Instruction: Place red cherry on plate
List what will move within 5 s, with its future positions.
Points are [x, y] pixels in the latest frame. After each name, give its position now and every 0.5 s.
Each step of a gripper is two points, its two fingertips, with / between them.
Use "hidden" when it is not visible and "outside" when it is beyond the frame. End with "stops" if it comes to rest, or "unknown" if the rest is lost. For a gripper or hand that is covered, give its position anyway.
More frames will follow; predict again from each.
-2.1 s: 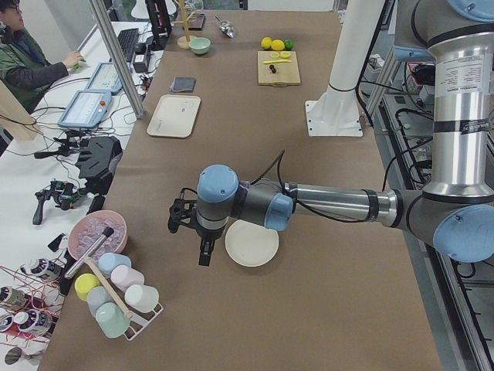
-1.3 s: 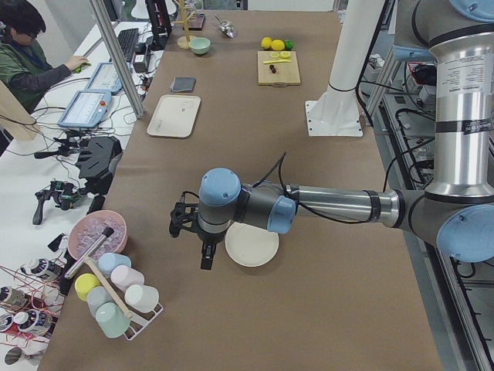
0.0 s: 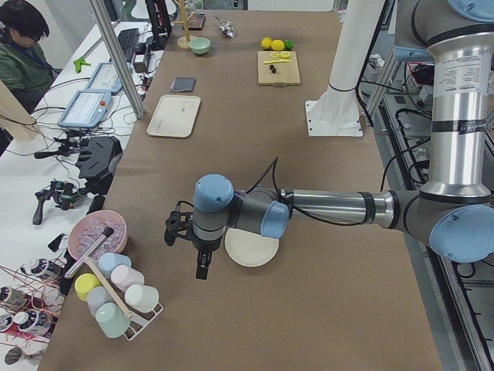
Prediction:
cream round plate: [252, 242] [252, 242] [252, 242] [252, 242] [252, 242] [252, 242] [252, 242] [252, 242] [252, 241] [254, 232] [257, 222]
robot's left gripper: [202, 275]/[207, 247] [203, 272]/[208, 245] [204, 272]/[210, 245] [202, 268]/[208, 241] [194, 256]/[202, 231] [202, 239]/[209, 216] [226, 250]/[230, 227] [241, 266]/[245, 243] [247, 270]/[250, 248] [250, 264]/[251, 258] [257, 253]/[258, 252]

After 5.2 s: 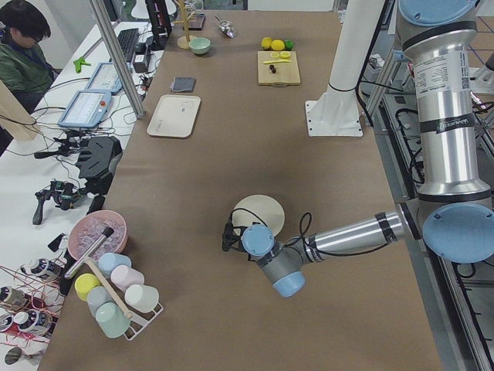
cream round plate: [258, 217] [220, 166] [216, 130] [228, 118] [245, 114] [254, 112] stops
robot's left gripper: [252, 241]/[252, 239] [216, 193]/[216, 192] [212, 147]/[212, 146] [235, 119]/[235, 118] [254, 121]/[254, 121] [256, 126]/[256, 126] [254, 126]/[253, 120] [245, 127]/[245, 111] [239, 128]/[240, 112] [237, 129]/[238, 114] [237, 135]/[238, 119]
robot's right gripper: [236, 5]/outside [236, 6]/[236, 1] [236, 8]/[236, 3] [235, 9]/[235, 4] [235, 9]/[235, 4] [235, 9]/[235, 4] [235, 11]/[235, 6] [243, 20]/[243, 15] [253, 35]/[254, 30] [258, 50]/[262, 44] [265, 64]/[270, 58]

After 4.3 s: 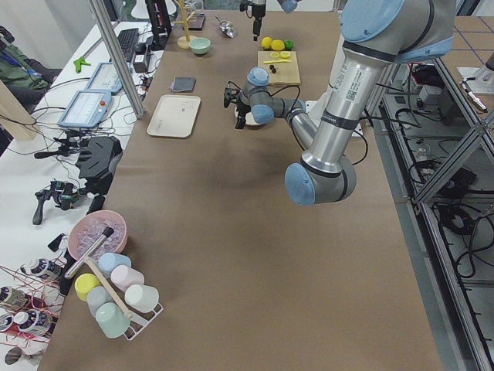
robot's left gripper: [237, 128]/[238, 113] [237, 133]/[237, 118] [237, 135]/[238, 120] [237, 136]/[238, 121] [237, 136]/[238, 121] [238, 136]/[239, 121] [239, 135]/[240, 120] [239, 137]/[240, 122] [239, 142]/[239, 127] [239, 146]/[239, 131] [239, 146]/[239, 131]
robot's right gripper: [256, 42]/[258, 37] [262, 58]/[267, 52] [266, 67]/[271, 60] [268, 69]/[272, 62] [271, 72]/[275, 66] [272, 71]/[273, 68] [270, 67]/[271, 65] [265, 71]/[266, 69] [257, 88]/[259, 86] [251, 101]/[253, 99] [253, 110]/[254, 108]

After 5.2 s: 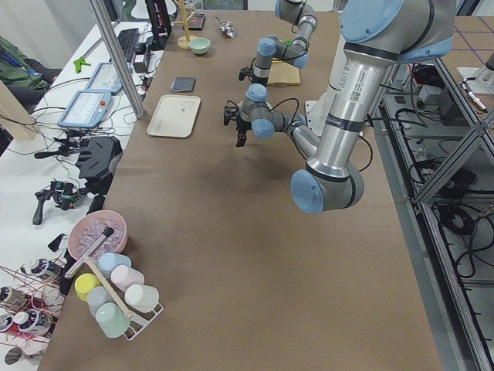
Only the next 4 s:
robot's left gripper: [238, 146]/[238, 131] [233, 146]/[235, 131] [211, 156]/[216, 141] [181, 176]/[191, 159] [177, 208]/[189, 187] [188, 239]/[199, 215] [194, 252]/[205, 227] [200, 261]/[209, 235] [200, 263]/[209, 237]
robot's right gripper: [253, 111]/[255, 107] [248, 99]/[252, 91] [240, 70]/[243, 61] [236, 40]/[235, 31] [243, 15]/[241, 9] [248, 7]/[247, 1] [246, 5]/outside stops

